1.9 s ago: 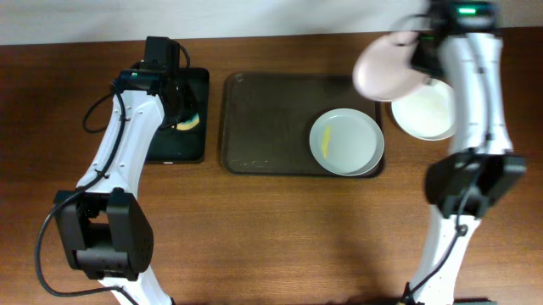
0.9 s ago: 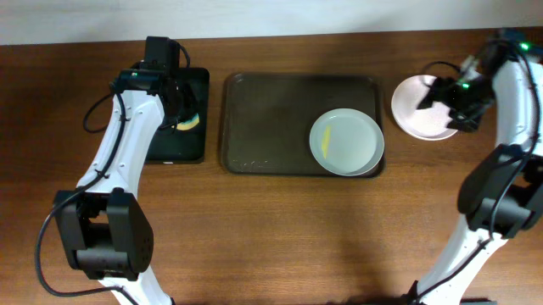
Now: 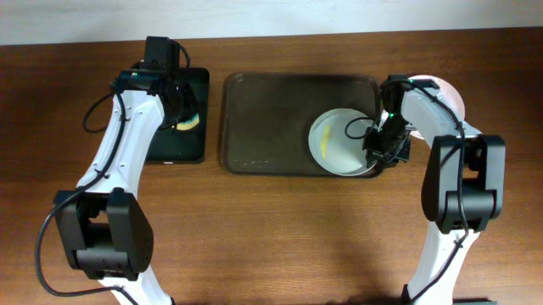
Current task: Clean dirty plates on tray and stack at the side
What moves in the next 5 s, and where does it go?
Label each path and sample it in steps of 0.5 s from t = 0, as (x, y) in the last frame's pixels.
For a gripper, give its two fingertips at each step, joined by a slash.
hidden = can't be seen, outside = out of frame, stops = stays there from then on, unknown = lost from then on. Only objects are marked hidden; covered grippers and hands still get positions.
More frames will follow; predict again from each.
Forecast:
pale blue plate: (345, 141) (319, 138) (304, 136) (301, 137) (296, 137) (294, 136) (293, 135) (290, 135) (289, 134) (288, 131) (287, 136)
green and yellow sponge: (186, 116) (186, 115) (186, 114) (214, 112) (268, 132) (282, 139) (282, 135) (276, 121) (281, 118) (277, 114) (268, 88)
robot's left gripper: (182, 113)/(182, 113) (182, 111)/(182, 111) (182, 111)/(182, 111) (206, 108)/(206, 108) (276, 132)/(276, 132) (288, 145)/(288, 145) (273, 133)/(273, 133) (251, 106)/(251, 106) (295, 124)/(295, 124) (267, 114)/(267, 114) (239, 78)/(239, 78)
robot's right gripper: (368, 166)/(377, 168) (342, 154)/(350, 154) (333, 131)/(345, 129) (334, 133)/(334, 133) (327, 134)/(327, 134) (326, 134)/(326, 134) (323, 133)/(323, 133) stops

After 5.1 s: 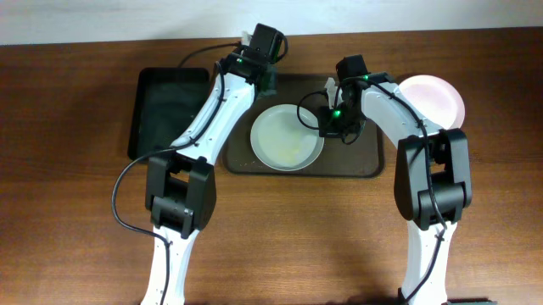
pale blue plate: (287, 137) (295, 129) (303, 121) (311, 113) (311, 103) (311, 94) (330, 91) (379, 98) (428, 106) stops
green and yellow sponge: (266, 82) (249, 87) (232, 91) (216, 96) (200, 106) (185, 117) (176, 123) (176, 123) (176, 122) (168, 103) (184, 113)
robot's left gripper: (259, 83)/(259, 83) (282, 122)/(282, 122) (248, 125)/(248, 125) (197, 99)/(197, 99) (171, 116)/(171, 116) (172, 122)/(172, 122) (172, 121)/(172, 121) (172, 121)/(172, 121) (173, 119)/(173, 119) (164, 98)/(164, 98) (175, 111)/(189, 105)
robot's right gripper: (322, 135)/(322, 135) (322, 135)/(322, 135) (316, 136)/(316, 136) (346, 100)/(346, 100) (316, 50)/(316, 50) (308, 52)/(308, 51) (366, 63)/(366, 63) (491, 87)/(492, 87) (459, 111)/(472, 120) (404, 82)/(425, 89) (342, 92)/(368, 91)

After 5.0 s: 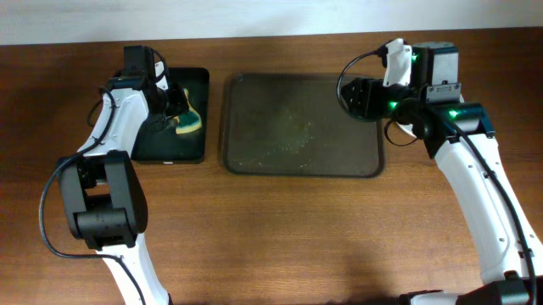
robot's left gripper: (175, 111)/(189, 105) (149, 107)/(186, 92) (136, 107)/(177, 91) (136, 107)/(177, 91) (136, 107)/(177, 91) (136, 107)/(177, 91) (136, 107)/(177, 91) (136, 107)/(177, 91) (136, 107)/(177, 91) (126, 165)/(172, 155) (150, 175)/(193, 184)
robot's right gripper: (342, 92)/(368, 91) (369, 120)/(406, 119) (382, 178)/(431, 176) (375, 173)/(422, 172) (384, 188)/(430, 186) (371, 190)/(412, 184) (371, 183)/(414, 174) (368, 189)/(410, 181) stops

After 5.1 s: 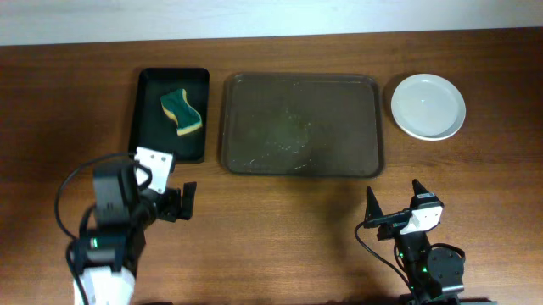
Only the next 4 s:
robot's left gripper: (150, 176)/(193, 185) (148, 181)/(194, 192) (134, 191)/(181, 192) (127, 199)/(174, 194) (124, 197)/(172, 191) (119, 198)/(167, 190) stops

